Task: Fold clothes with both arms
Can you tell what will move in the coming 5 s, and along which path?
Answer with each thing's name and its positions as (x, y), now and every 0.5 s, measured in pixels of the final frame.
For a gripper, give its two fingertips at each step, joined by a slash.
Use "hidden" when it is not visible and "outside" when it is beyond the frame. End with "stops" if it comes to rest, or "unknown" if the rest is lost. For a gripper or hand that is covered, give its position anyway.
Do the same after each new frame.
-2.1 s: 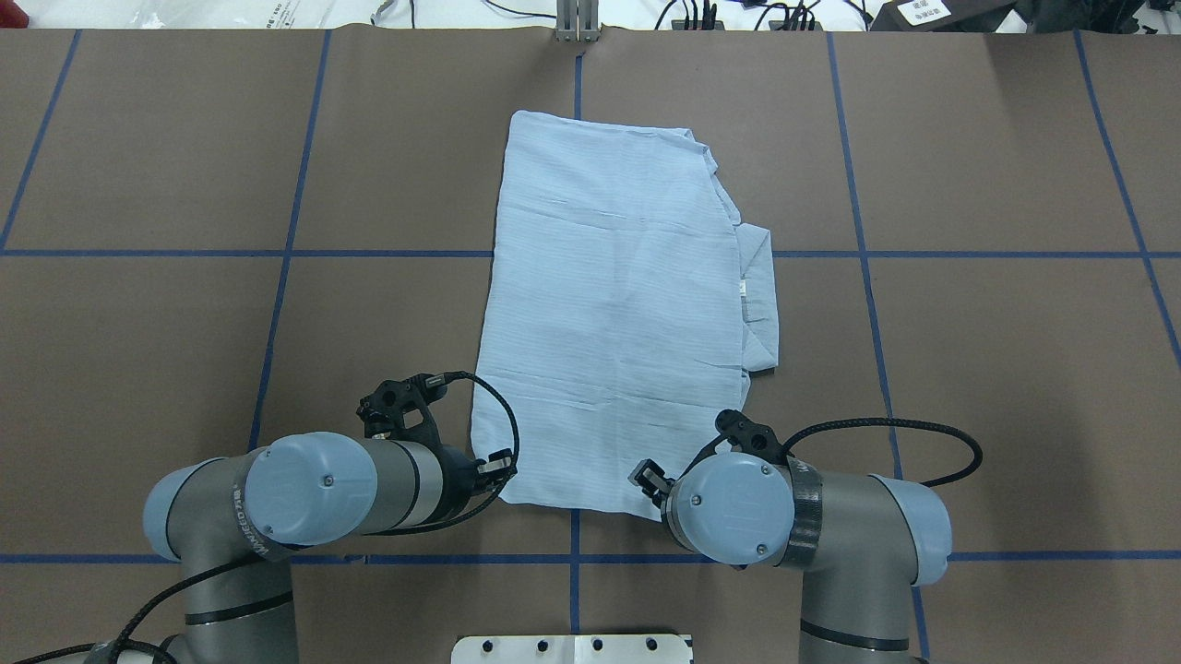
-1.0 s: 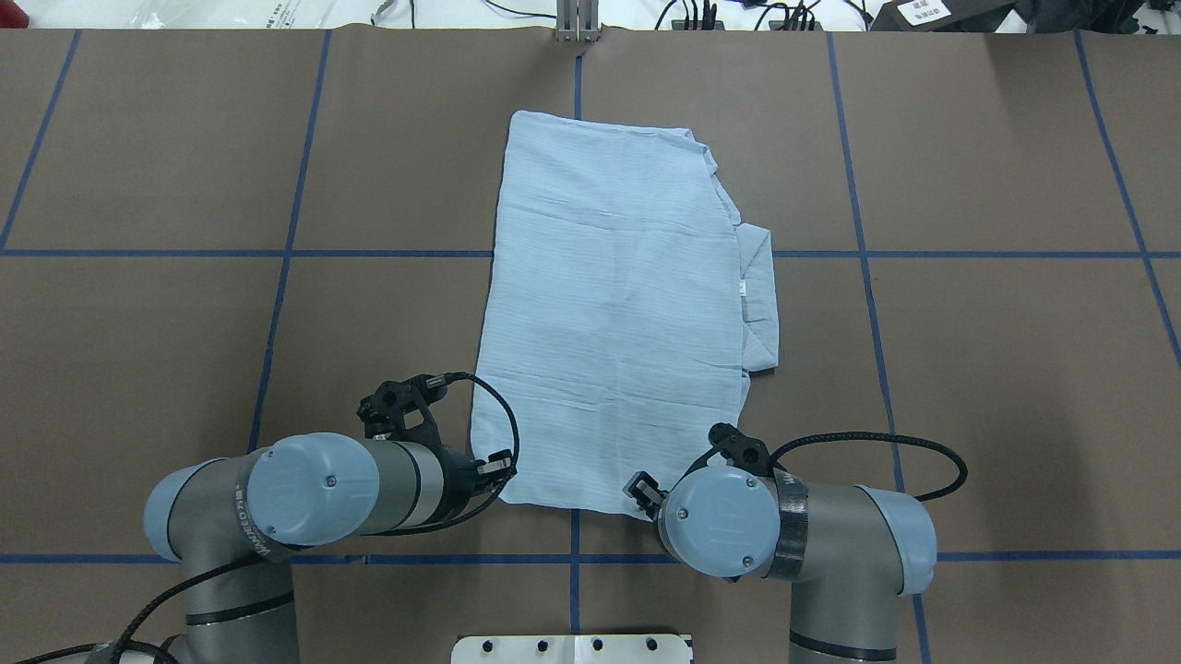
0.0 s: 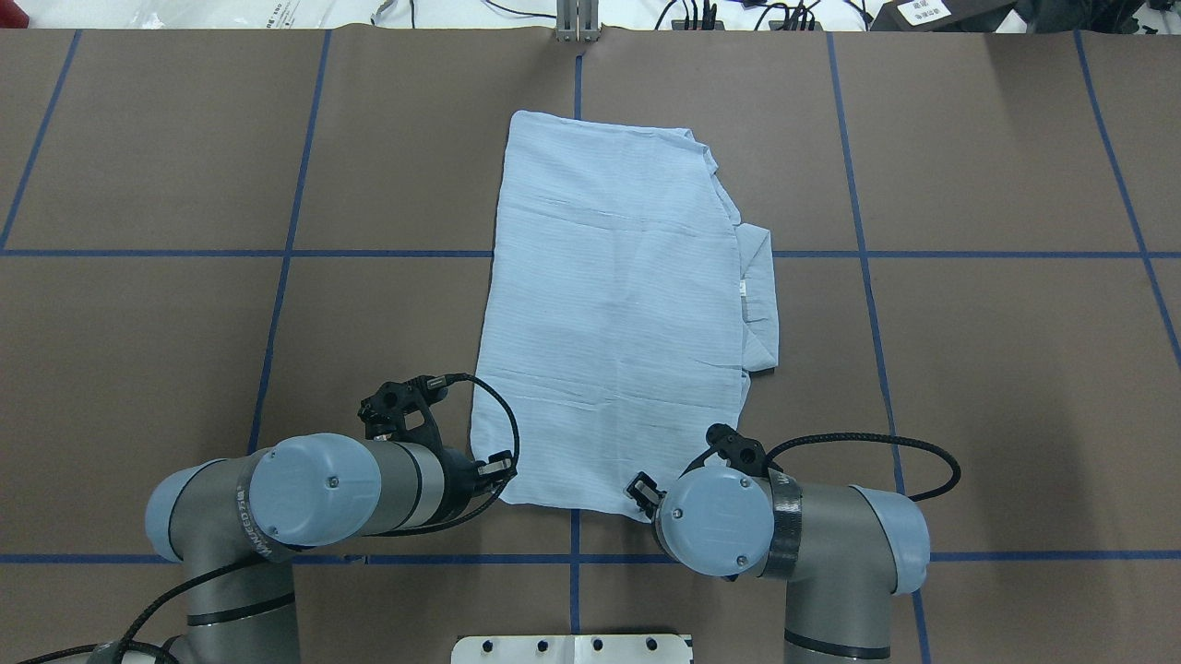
light blue shirt: (622, 317) (622, 318) (622, 319) (622, 319) (622, 319) (621, 324) (618, 342) (606, 370) (594, 398) (593, 394) (597, 375)
robot's left gripper: (495, 479)/(496, 479) (495, 480)/(495, 479) (494, 480)/(495, 479) (494, 480)/(495, 479) (500, 479)/(500, 478) (498, 481)/(499, 481) (509, 505)/(509, 505) (500, 547)/(501, 547) (486, 587)/(487, 587) (472, 513)/(473, 513) (474, 404)/(475, 404)
robot's right gripper: (650, 504)/(705, 550) (652, 507)/(699, 547) (655, 510)/(691, 541) (667, 521)/(674, 527) (667, 520)/(667, 520) (669, 513)/(669, 513) (667, 519)/(667, 519) (656, 539)/(656, 540) (655, 556)/(655, 557) (676, 472)/(677, 472) (693, 372)/(693, 372)

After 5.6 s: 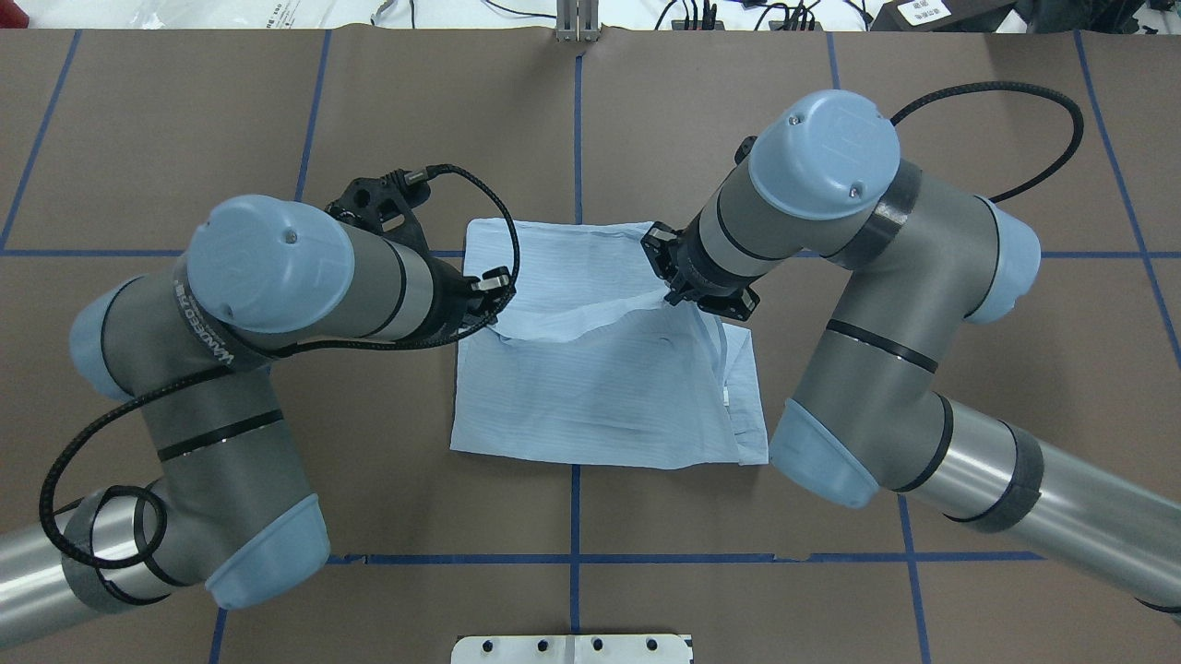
light blue shirt: (602, 352) (598, 339) (596, 332) (595, 326) stops
robot's left gripper: (490, 317)/(490, 317) (468, 246)/(469, 246) (484, 224)/(484, 224) (481, 226)/(481, 226) (479, 228)/(492, 222) (433, 206)/(485, 179) (319, 163)/(381, 142) (79, 87)/(157, 99) outside outside outside
robot's right gripper: (674, 297)/(674, 297) (676, 248)/(676, 249) (656, 227)/(656, 227) (638, 213)/(638, 213) (638, 208)/(639, 209) (615, 176)/(658, 205) (681, 144)/(744, 167) (864, 101)/(934, 99) (1081, 119)/(1149, 104) outside outside

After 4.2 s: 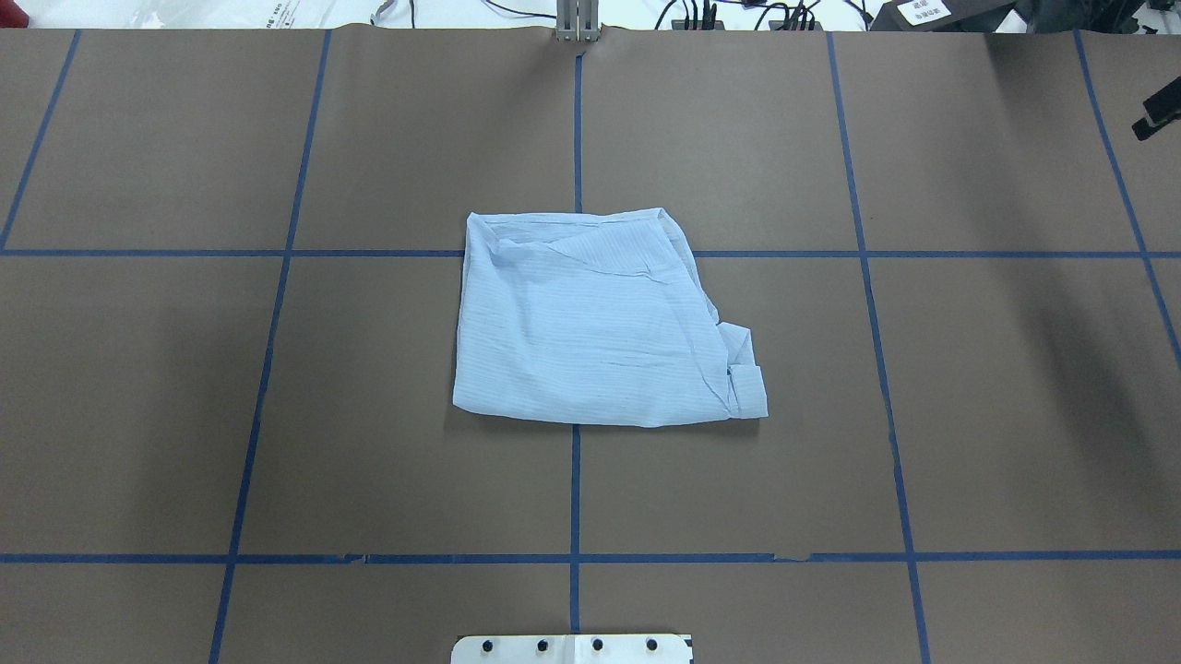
robot's right gripper: (1138, 134)/outside outside outside outside outside outside outside stops

